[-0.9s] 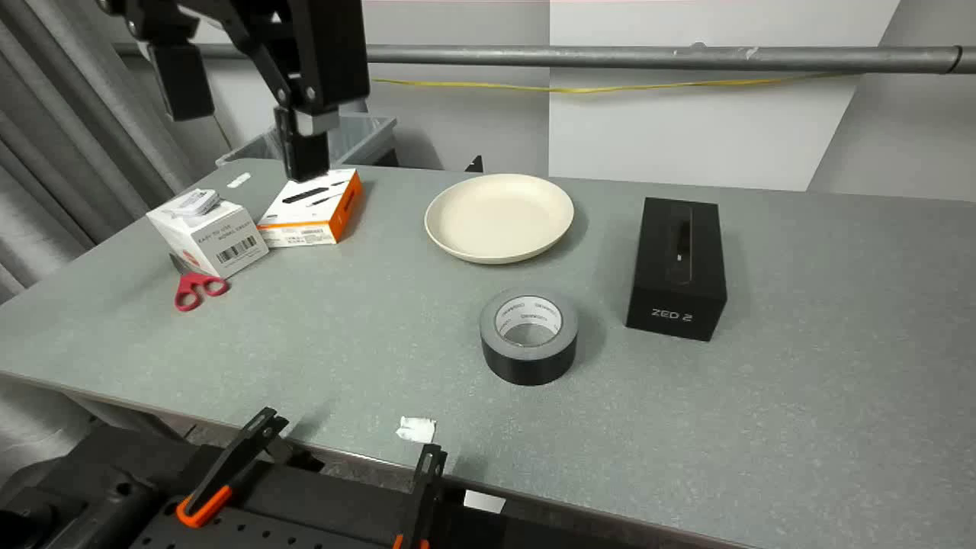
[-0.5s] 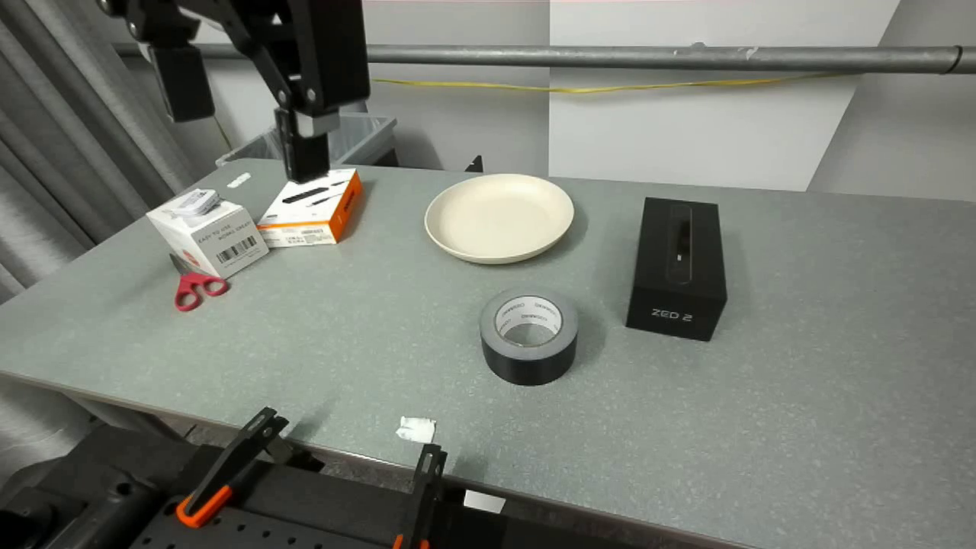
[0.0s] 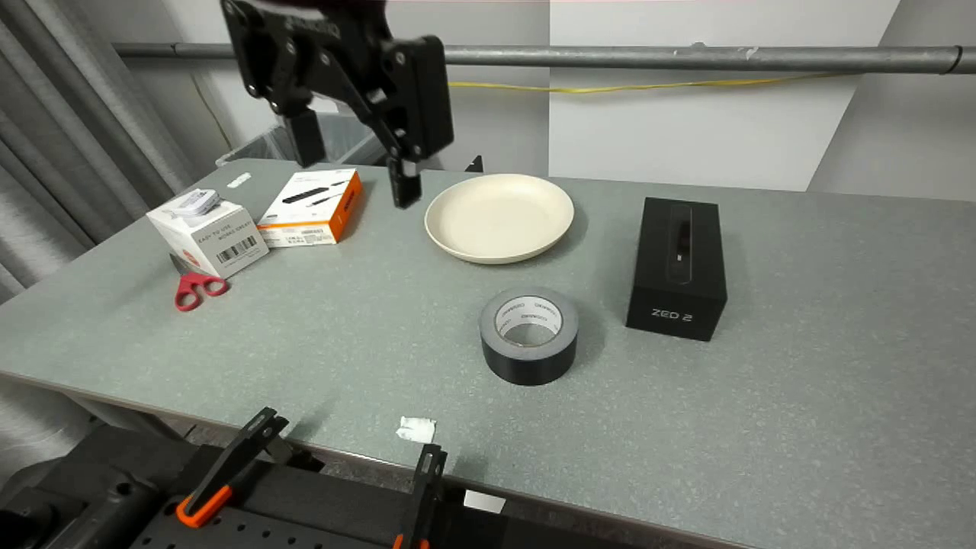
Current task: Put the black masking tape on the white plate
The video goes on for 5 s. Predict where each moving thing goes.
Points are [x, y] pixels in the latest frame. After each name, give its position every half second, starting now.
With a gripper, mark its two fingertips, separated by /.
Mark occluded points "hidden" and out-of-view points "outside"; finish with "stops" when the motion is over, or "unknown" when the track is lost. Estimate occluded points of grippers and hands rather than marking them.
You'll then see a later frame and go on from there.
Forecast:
black tape roll: [529, 335] [529, 335] [529, 335] [529, 335] [529, 334] [532, 324] [531, 308] [514, 250] [496, 192] [493, 172] [494, 166]
gripper: [404, 198]/[315, 163] [466, 263]/[393, 234] [468, 266]/[396, 239] [491, 290]/[432, 265] [518, 314]/[466, 290] [514, 322]/[487, 308] [514, 303]/[502, 295] [497, 202]/[485, 194] [477, 185]/[465, 177] [477, 164]/[466, 156] [481, 161]/[472, 154]

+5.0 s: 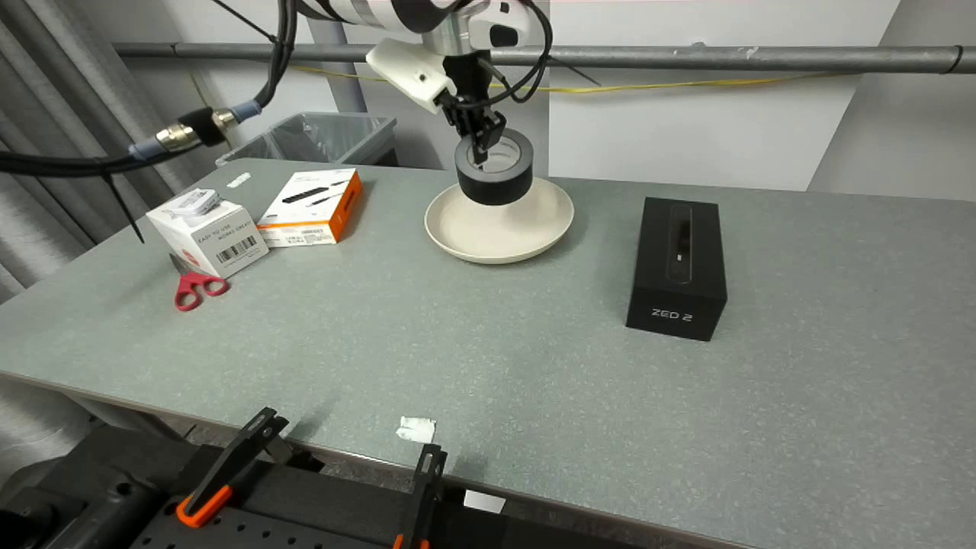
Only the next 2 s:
black tape roll: [494, 166] [496, 192] [496, 200] stops
gripper: [481, 161]/[472, 154] [484, 189]/[476, 183] [485, 195]/[477, 188] [494, 187]/[471, 169] [496, 185]/[468, 162]

